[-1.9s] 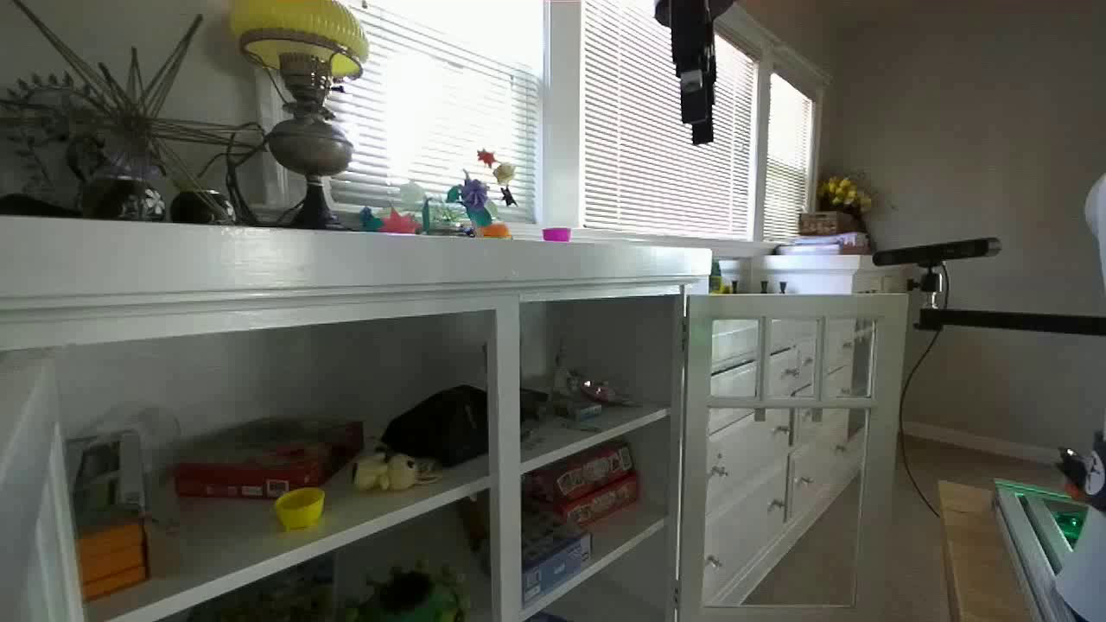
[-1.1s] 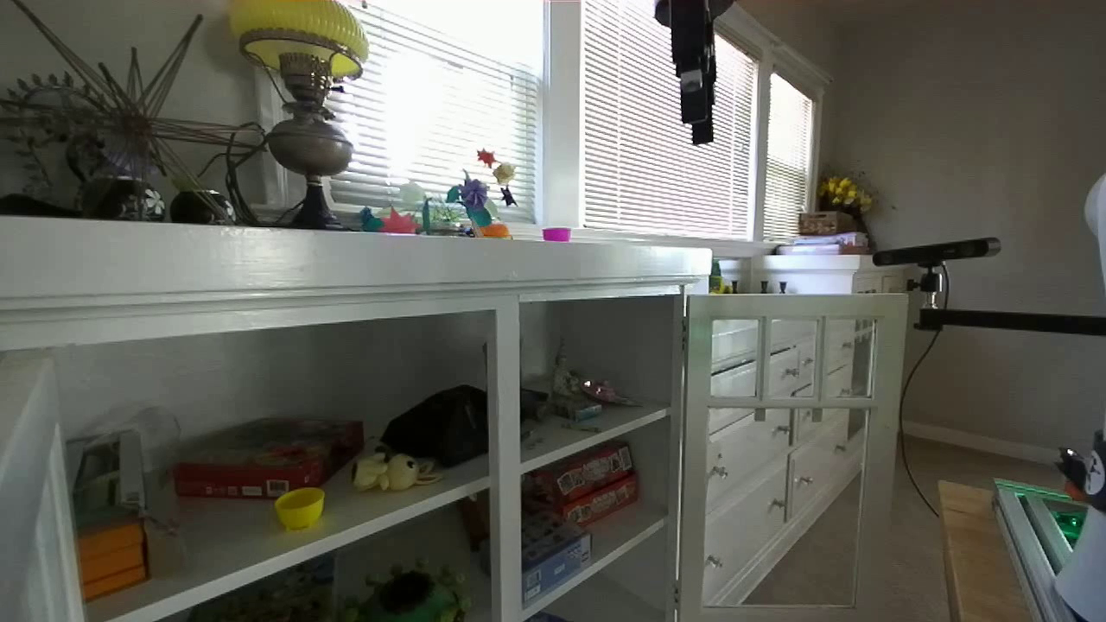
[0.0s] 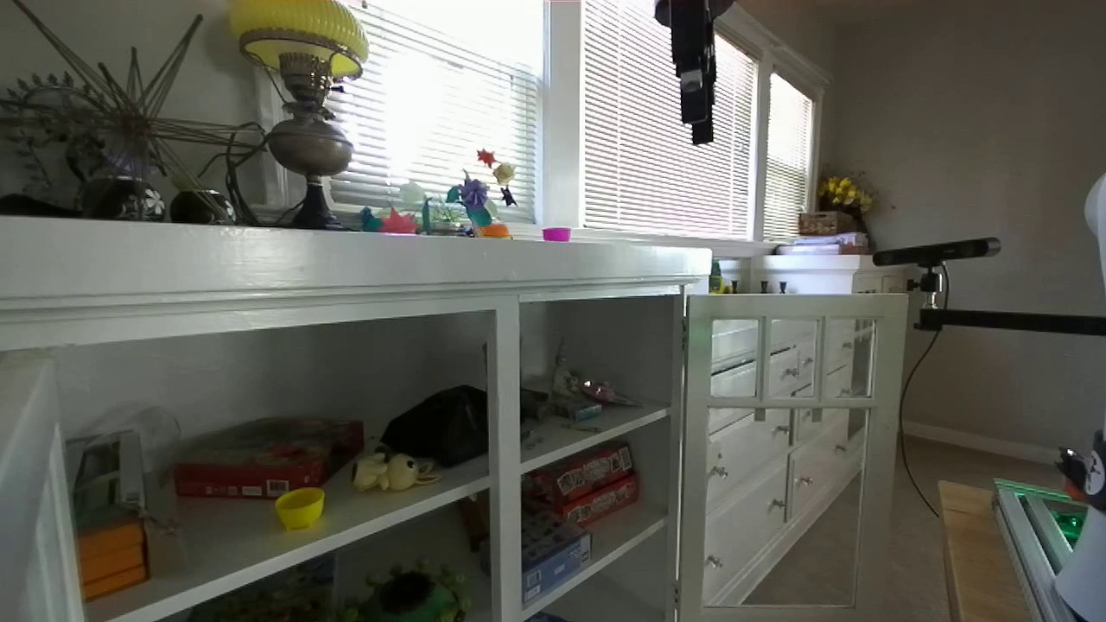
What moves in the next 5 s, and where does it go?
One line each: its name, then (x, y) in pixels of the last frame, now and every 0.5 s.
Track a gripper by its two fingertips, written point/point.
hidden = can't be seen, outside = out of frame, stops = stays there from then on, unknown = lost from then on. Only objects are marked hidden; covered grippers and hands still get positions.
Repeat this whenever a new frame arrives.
gripper: (702, 142)/(692, 125) (661, 195)/(642, 188) (660, 301)/(630, 309) (641, 331)/(607, 341) (625, 337)/(591, 347) (641, 375)/(611, 389) (623, 376)/(592, 387) (616, 371)/(584, 383) (595, 385)/(563, 393) (603, 389)/(573, 400) (594, 401)/(567, 413)

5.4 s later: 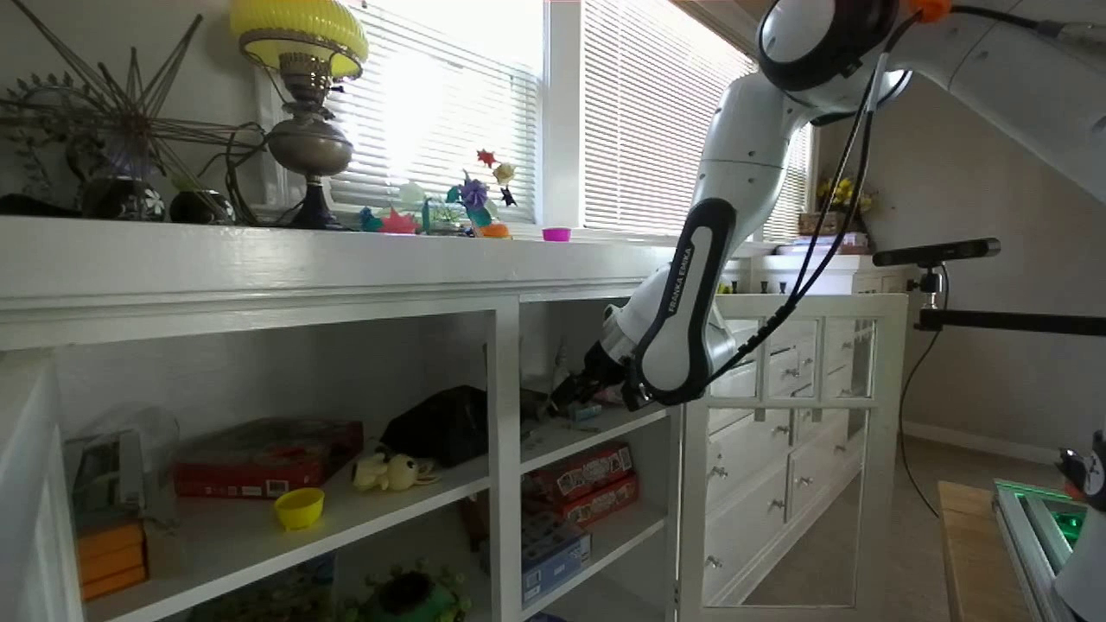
gripper: (577, 402)/(550, 414) (563, 416)/(535, 428) (550, 425)/(522, 438) (547, 432)/(522, 444) (543, 436)/(524, 445) (544, 435)/(525, 444) (539, 435)/(522, 442) (536, 436)/(523, 442) stops

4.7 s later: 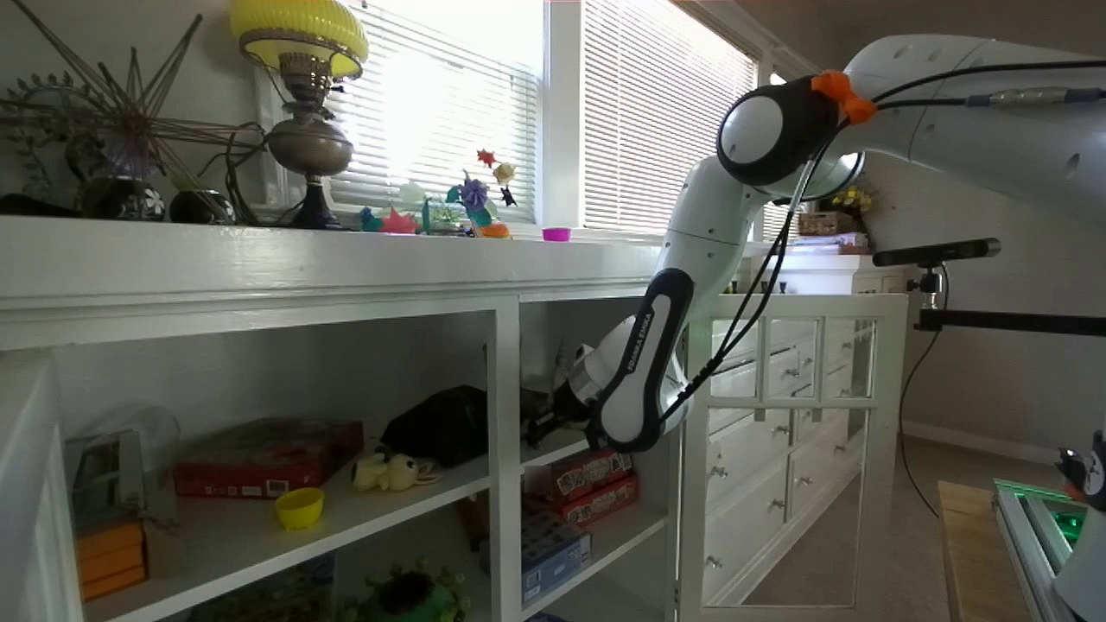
tiny gray trinket: (529, 441) (532, 431) (538, 413) (549, 406) (551, 377) (554, 344) (561, 301) (572, 241) (577, 188) (585, 179) (590, 188)
gripper: (533, 438)/(527, 441) (535, 423)/(529, 426) (541, 403)/(535, 405) (557, 413)/(551, 417) (553, 374)/(548, 377) (554, 347)/(551, 349) (562, 301)/(559, 303) (572, 245)/(570, 245) (577, 185)/(573, 183) (587, 178)/(582, 177) (597, 199)/(591, 198)

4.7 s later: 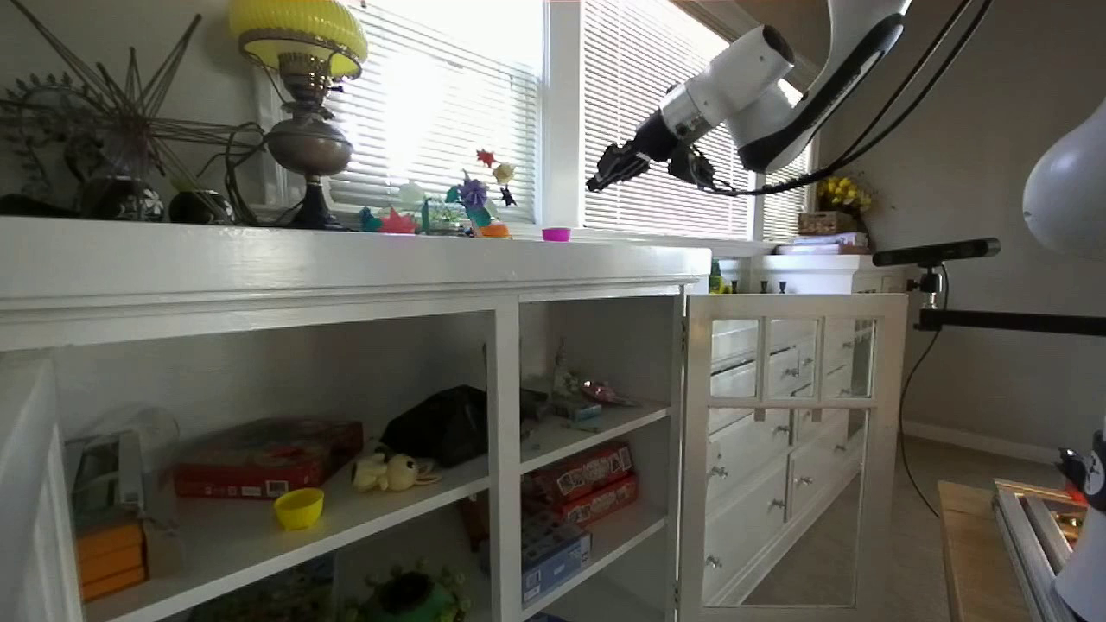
tiny gray trinket: (591, 187) (588, 190) (586, 193) (579, 200) (565, 213) (558, 218) hidden hidden hidden hidden hidden
gripper: (594, 190)/(589, 189) (596, 199)/(591, 198) (594, 191)/(588, 190) (580, 204)/(574, 202) (566, 216)/(560, 215) (560, 221)/(554, 220) (561, 220)/(549, 218) (568, 216)/(544, 210) (575, 178)/(554, 168) (594, 147)/(579, 133) (619, 132)/(609, 118)

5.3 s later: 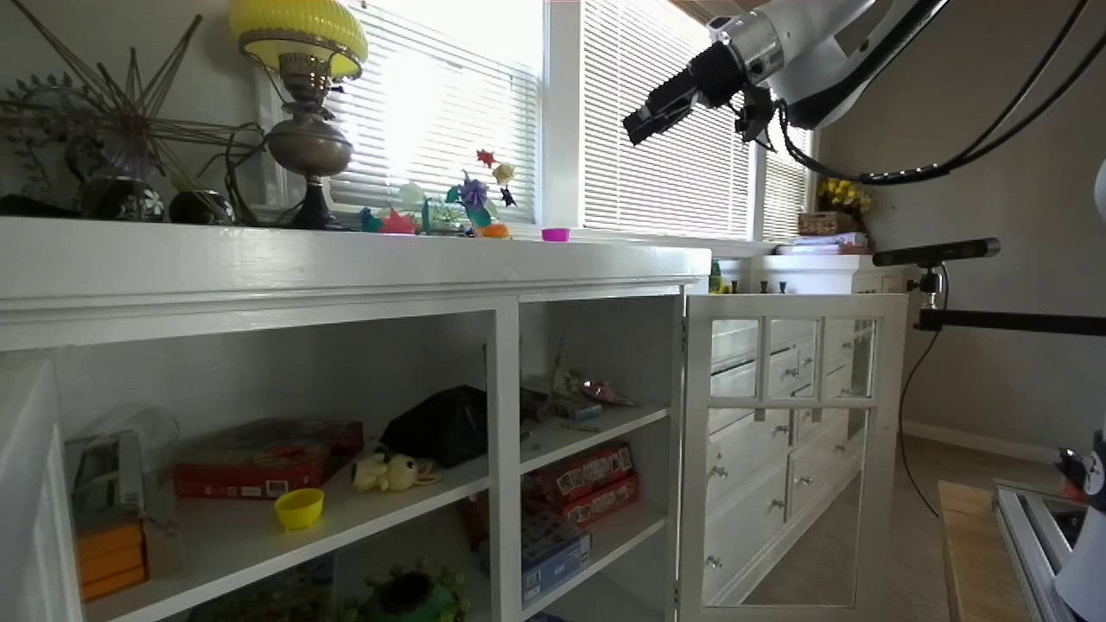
gripper: (631, 143)/(626, 131) (648, 165)/(650, 157) (642, 197)/(634, 198) (640, 224)/(627, 230) (652, 240)/(636, 246) (655, 248)/(637, 252) (646, 259)/(627, 261) (648, 304)/(628, 308) (645, 348)/(625, 358) (632, 396)/(610, 409) (609, 399)/(587, 412)

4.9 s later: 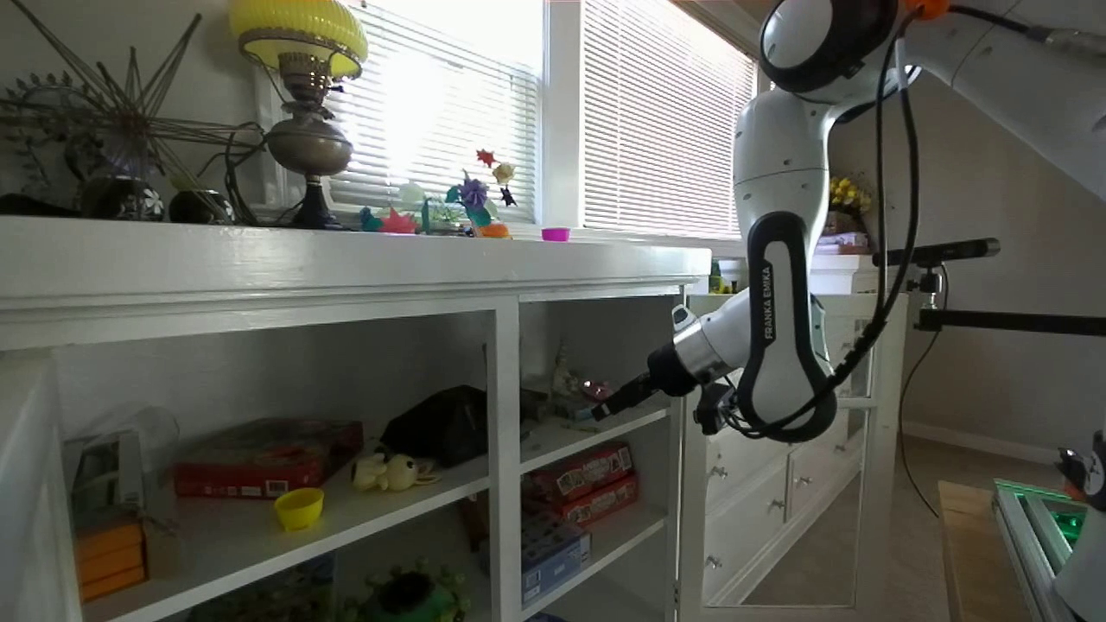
gripper: (615, 402)/(593, 415) (597, 403)/(574, 416) (585, 406)/(561, 419) (583, 412)/(559, 425) (583, 422)/(559, 436) (576, 423)/(553, 436) (564, 429)/(552, 436) (562, 428)/(548, 436) (555, 431)/(541, 440) (547, 436)/(533, 445) (547, 440)/(535, 449)

